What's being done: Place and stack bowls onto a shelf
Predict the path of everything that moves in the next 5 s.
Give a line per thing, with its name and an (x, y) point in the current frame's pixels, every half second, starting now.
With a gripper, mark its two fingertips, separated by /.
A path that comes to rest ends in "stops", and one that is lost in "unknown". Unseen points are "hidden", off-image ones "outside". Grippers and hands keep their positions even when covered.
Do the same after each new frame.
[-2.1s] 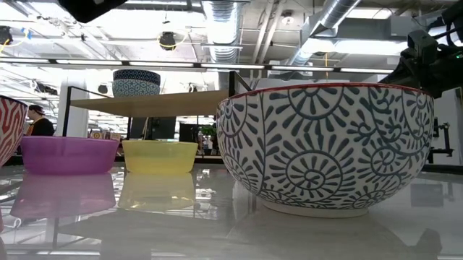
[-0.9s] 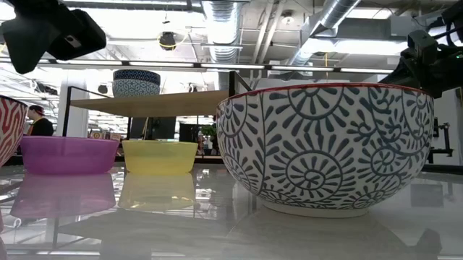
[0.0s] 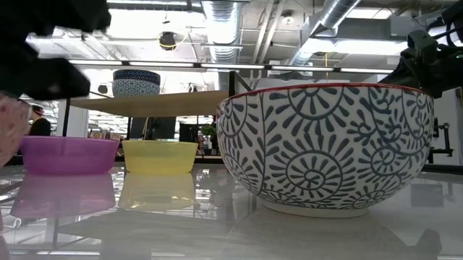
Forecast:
red patterned ceramic bowl: (9, 131) (12, 135) (14, 137) (16, 138) (19, 139) (22, 140) (19, 139) (21, 132) (45, 54) (101, 23) (163, 8)
robot's left gripper: outside outside (50, 87)/(16, 72) (36, 126)/outside (24, 135)/(14, 132) (33, 135)/(28, 133) (23, 148)/outside (8, 150)/(5, 149) (43, 99)/(43, 99) (130, 4)/(130, 3) (174, 4)/(174, 4)

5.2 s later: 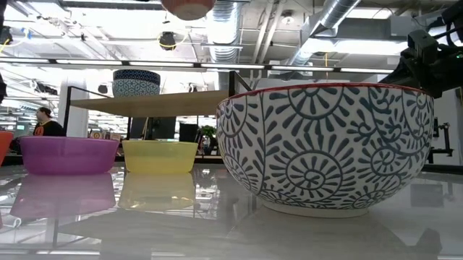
red patterned ceramic bowl: (188, 2) (163, 30) (150, 52) (143, 59) (137, 64) (137, 67) stops
robot's left gripper: (174, 10)/(174, 10) (150, 35)/(150, 35) (133, 57)/(133, 57) (125, 61)/(125, 61) (121, 69)/(121, 69) (119, 73)/(119, 73) (119, 75)/(122, 75) (120, 69)/(130, 67) (124, 39)/(134, 34) outside outside

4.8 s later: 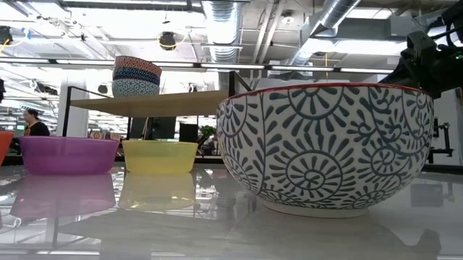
blue floral bowl with red rim: (325, 147) (325, 147) (325, 147) (318, 147) (311, 147) (308, 147) (311, 148) (321, 150) (313, 148) (308, 149) (304, 149)
robot's left gripper: outside (241, 28)/(254, 11) (263, 82)/(277, 63) (276, 76)/(291, 55) (276, 119)/(294, 104) (285, 85)/(306, 70) (274, 164)/(290, 164) (276, 160)/(278, 160) (266, 162)/(289, 160) (261, 144)/(273, 142) (264, 152)/(265, 152)

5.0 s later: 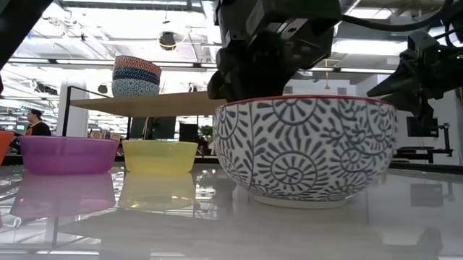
blue floral bowl with red rim: (304, 149) (277, 74) (233, 38) (201, 39) (170, 40) (154, 52) (144, 54) (138, 55) (138, 60) stops
robot's left gripper: (264, 152)/(265, 152) (251, 90)/(251, 90) (218, 46)/(218, 46) (178, 24)/(178, 24) (153, 40)/(153, 40) (140, 57)/(140, 57) (114, 46)/(114, 46) (119, 56)/(119, 56) (119, 59)/(123, 59) (122, 50)/(129, 49) (125, 49)/(125, 49)

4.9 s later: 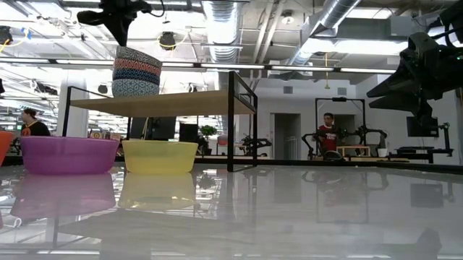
purple plastic bowl: (69, 155) (69, 155) (69, 155) (69, 155) (69, 155) (69, 155) (69, 155) (69, 155) (66, 155) (94, 122) (155, 56)
yellow plastic bowl: (160, 157) (160, 157) (160, 157) (160, 157) (160, 157) (160, 157) (160, 157) (160, 157) (160, 157) (169, 157) (175, 157)
robot's left gripper: (125, 47)/(125, 47) (123, 54)/(123, 54) (122, 55)/(122, 55) (127, 31)/(130, 28) (141, 0)/outside (122, 56)/(128, 48) (71, 108)/(81, 102) (46, 148)/(56, 147) (46, 154)/(48, 154) (77, 130)/(77, 130) (136, 63)/(136, 63)

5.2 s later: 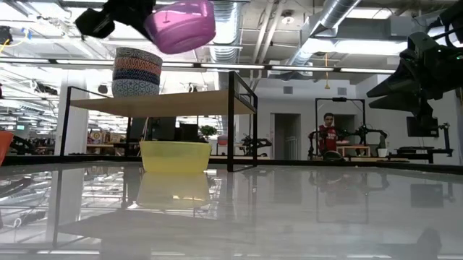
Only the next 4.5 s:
purple plastic bowl: (181, 27) (197, 29) (223, 32) (236, 18) (232, 14) (214, 41) (202, 63) (191, 73) (178, 80) (185, 81)
robot's left gripper: (159, 44)/(159, 44) (173, 45)/(173, 45) (205, 46)/(205, 46) (215, 32)/(215, 32) (225, 24)/(225, 24) (213, 46)/(213, 46) (207, 61)/(207, 61) (201, 64)/(201, 64) (194, 76)/(194, 76) (201, 76)/(201, 76)

